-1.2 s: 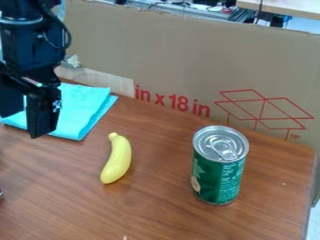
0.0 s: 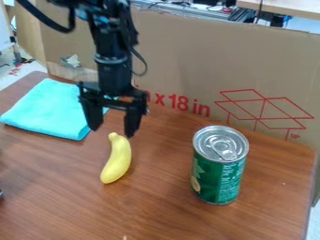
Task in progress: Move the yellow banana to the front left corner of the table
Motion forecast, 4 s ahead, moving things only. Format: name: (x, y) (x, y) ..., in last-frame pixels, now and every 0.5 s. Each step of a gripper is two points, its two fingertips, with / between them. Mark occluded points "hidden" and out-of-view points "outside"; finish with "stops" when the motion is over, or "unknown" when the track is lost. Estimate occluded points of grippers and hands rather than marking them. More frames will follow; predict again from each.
yellow banana: (118, 160) (118, 160) (115, 158) (108, 153) (101, 149) (58, 189) (38, 220) (42, 230) (50, 227)
black robot gripper: (94, 129)/(130, 136) (100, 142)/(135, 147) (101, 150)/(135, 155) (96, 152)/(126, 160) (90, 154)/(117, 164) (50, 194)/(74, 208) (30, 225)/(52, 236) (32, 234)/(57, 238) (37, 224)/(68, 238)

